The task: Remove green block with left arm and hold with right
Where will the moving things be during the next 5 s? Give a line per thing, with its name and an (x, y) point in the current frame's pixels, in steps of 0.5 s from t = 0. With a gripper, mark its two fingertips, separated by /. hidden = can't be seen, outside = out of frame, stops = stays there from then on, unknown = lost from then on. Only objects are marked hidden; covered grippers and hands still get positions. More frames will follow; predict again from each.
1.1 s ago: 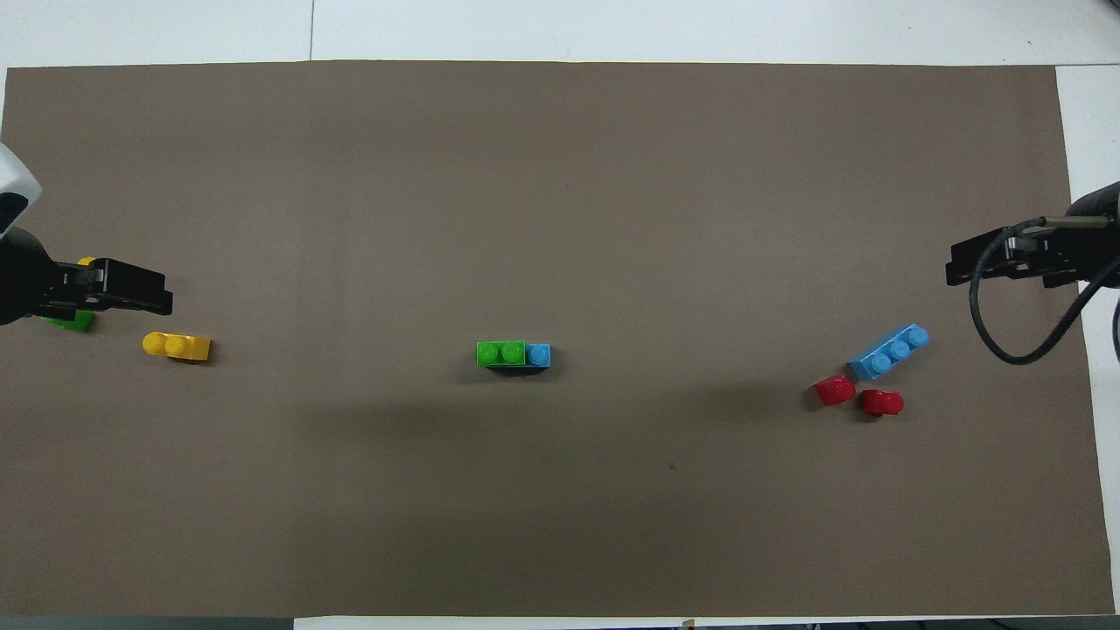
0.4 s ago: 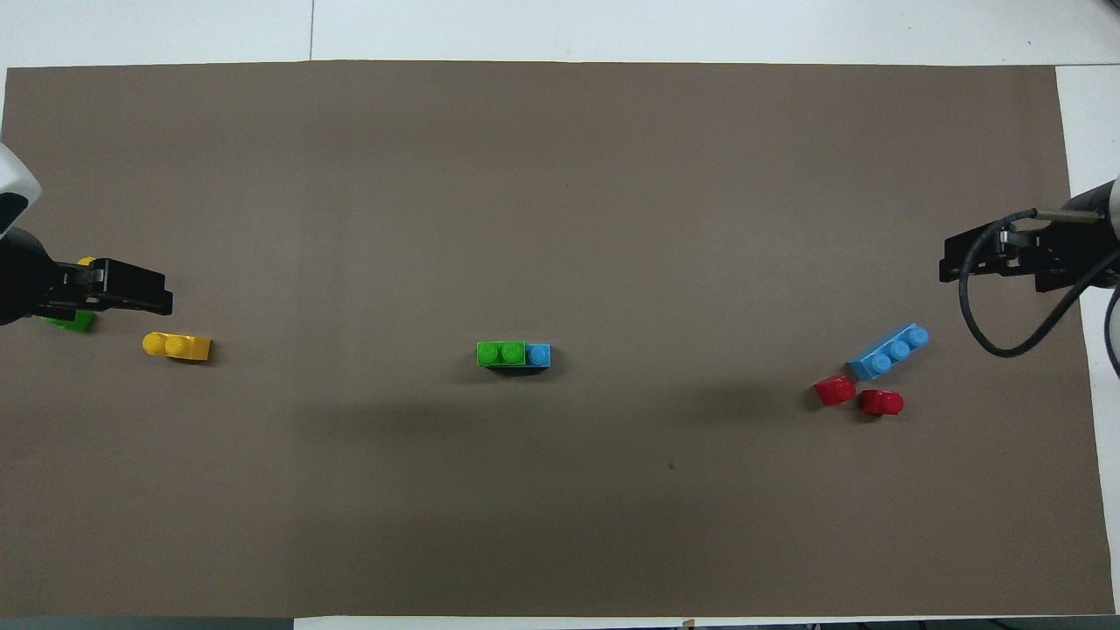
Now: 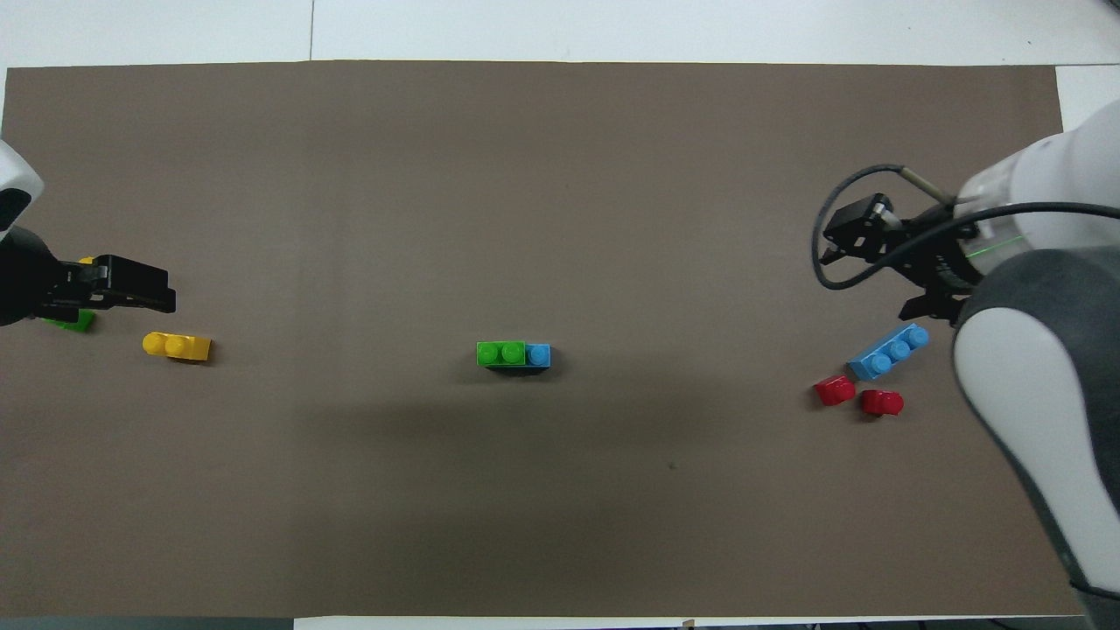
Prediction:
green block: (501, 353) (501, 353) (501, 353) (501, 353) (501, 353) (501, 353) (501, 353) (501, 352) (497, 342) (440, 320) (303, 302)
long blue block: (515, 357) (515, 357) (515, 357) (515, 357) (515, 357) (515, 357) (515, 357) (515, 355) (516, 349) (534, 334) (636, 286)
robot's left gripper: (165, 298)/(73, 310) (255, 290)/(176, 338) (379, 317)/(342, 390) (446, 323)/(441, 396) (466, 322)/(472, 389) (474, 320)/(484, 386) (477, 317)/(488, 381) (479, 320)/(488, 373) (485, 333)/(489, 357) (427, 301)/(430, 329) (277, 279)/(273, 309)
robot's right gripper: (889, 310)/(819, 257) (721, 348)/(688, 277) (624, 361)/(612, 292) (579, 377)/(573, 311) (557, 381)/(555, 318) (541, 378)/(540, 327) (540, 363)/(540, 341) (540, 363)/(540, 341) (542, 357)/(542, 335) (540, 354)/(540, 332) (667, 284)/(663, 260)

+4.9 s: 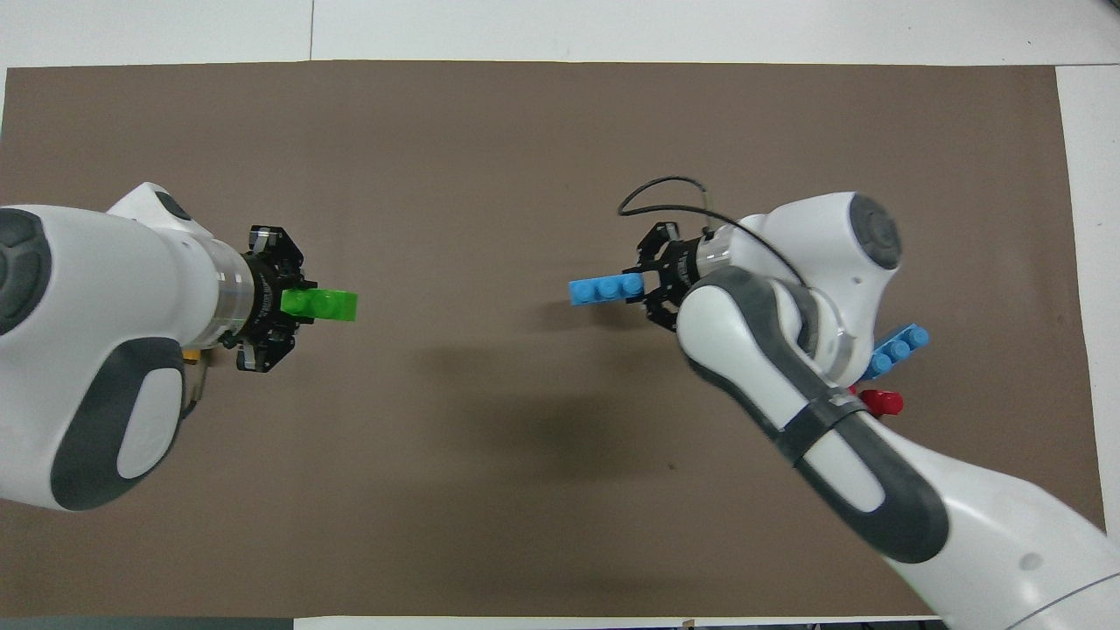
green block: (319, 304) (219, 289) (222, 270) (238, 268) stops
long blue block: (607, 289) (794, 271) (817, 290) stops
robot's left gripper: (298, 283)/(296, 313) (209, 265)/(199, 291) (214, 249)/(204, 271) (230, 248)/(220, 269) (231, 219)/(197, 269) (193, 187)/(140, 235) (137, 229)/(54, 259) (122, 292)/(27, 313) (123, 296)/(28, 312) stops
robot's right gripper: (632, 297)/(629, 274) (810, 278)/(806, 255) (833, 296)/(829, 274) (837, 299)/(833, 277) (837, 308)/(829, 273) (852, 298)/(837, 236) (937, 305)/(889, 247) (1036, 315)/(954, 283) (1050, 297)/(957, 289) (1058, 285)/(964, 279) (1061, 283)/(967, 280)

